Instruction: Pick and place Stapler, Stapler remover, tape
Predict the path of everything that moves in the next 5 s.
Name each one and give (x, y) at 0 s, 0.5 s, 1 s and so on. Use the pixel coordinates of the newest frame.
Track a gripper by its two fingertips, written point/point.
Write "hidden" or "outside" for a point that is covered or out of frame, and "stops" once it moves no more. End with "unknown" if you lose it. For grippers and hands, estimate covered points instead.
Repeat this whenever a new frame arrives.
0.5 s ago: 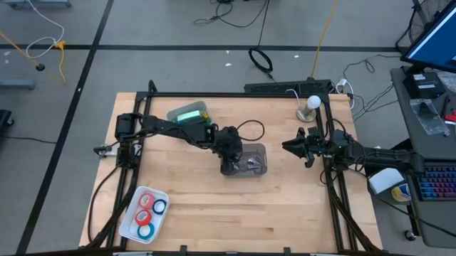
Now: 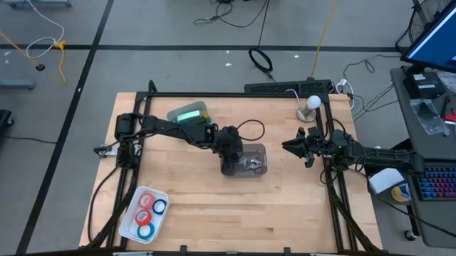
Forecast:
robot's left gripper: (239, 158)/(239, 161) (227, 147)/(227, 150) (199, 137)/(199, 140) (180, 138)/(179, 142) (175, 146)/(174, 150) (172, 151)/(171, 155) (177, 152)/(176, 156) (177, 153)/(176, 157) (178, 149)/(178, 153) (179, 142)/(179, 146) (179, 142)/(179, 146)

